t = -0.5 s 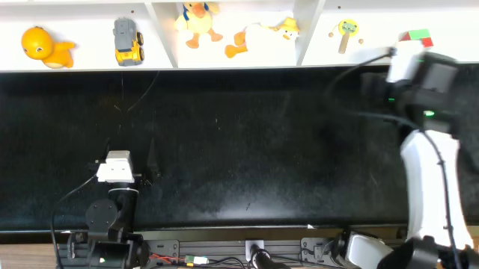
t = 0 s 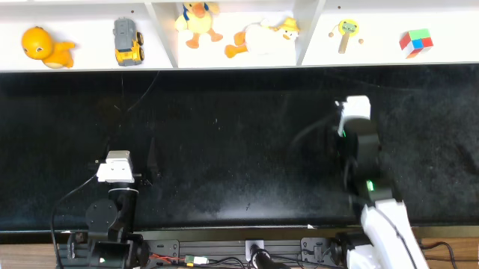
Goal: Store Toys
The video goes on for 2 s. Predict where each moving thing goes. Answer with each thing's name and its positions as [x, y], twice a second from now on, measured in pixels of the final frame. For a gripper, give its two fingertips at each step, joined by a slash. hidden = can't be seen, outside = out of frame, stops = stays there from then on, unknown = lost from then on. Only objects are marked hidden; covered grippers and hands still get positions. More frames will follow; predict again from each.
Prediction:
robot's right gripper: [328, 122]/[368, 121] [341, 135]/[383, 139] [333, 138]/[375, 139] stops

